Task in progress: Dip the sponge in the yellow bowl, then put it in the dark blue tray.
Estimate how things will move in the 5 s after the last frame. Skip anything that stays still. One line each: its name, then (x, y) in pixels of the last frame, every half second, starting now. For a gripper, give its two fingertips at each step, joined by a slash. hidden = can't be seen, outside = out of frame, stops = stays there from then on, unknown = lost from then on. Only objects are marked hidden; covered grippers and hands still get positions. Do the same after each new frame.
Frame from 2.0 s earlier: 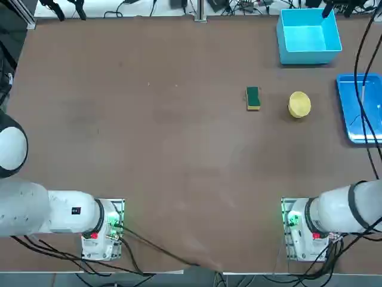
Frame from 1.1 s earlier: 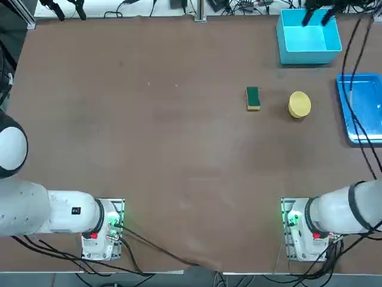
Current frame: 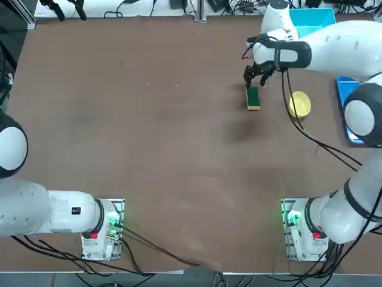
green and yellow sponge: (253, 99) (253, 99) (253, 99) (254, 99) (254, 99) (254, 99) (255, 99) (266, 97) (284, 95) (300, 96) (308, 101)
right gripper: (248, 87)/(262, 85) (246, 96)/(261, 94) (246, 101)/(260, 99) (247, 101)/(261, 100) (248, 103)/(261, 101) (248, 103)/(261, 102) (249, 103)/(262, 101) (259, 102)/(272, 100) (277, 100)/(290, 98) (292, 102)/(306, 99) (299, 106)/(314, 103)

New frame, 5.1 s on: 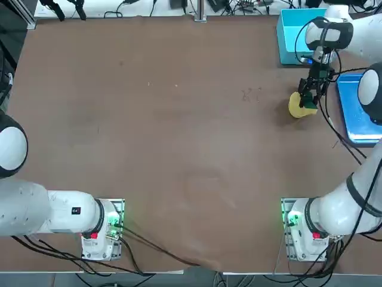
right gripper: (301, 106)/(315, 104) (299, 107)/(313, 105) (297, 108)/(310, 105) (296, 109)/(309, 106) (295, 111)/(308, 106) (295, 111)/(308, 107) (296, 106)/(310, 102) stops

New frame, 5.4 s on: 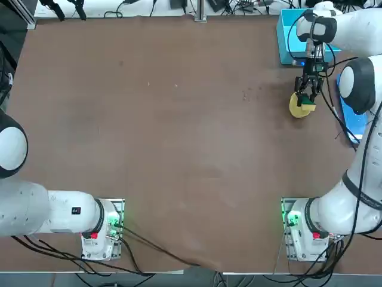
green and yellow sponge: (307, 100) (316, 95) (345, 89) (373, 95) (377, 105) (372, 109) (366, 111) stops
right gripper: (299, 105)/(312, 102) (309, 100)/(322, 96) (337, 94)/(352, 91) (365, 100)/(380, 97) (369, 109)/(381, 106) (364, 114)/(378, 110) (359, 114)/(375, 112) (359, 106)/(376, 105) (367, 73)/(380, 72) (362, 42)/(377, 41) (346, 16)/(367, 13)

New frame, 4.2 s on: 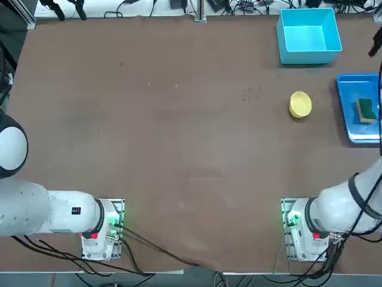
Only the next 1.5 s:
right gripper: (371, 56)/(381, 55) (354, 29)/(372, 27) (339, 17)/(360, 14) (328, 18)/(350, 17)

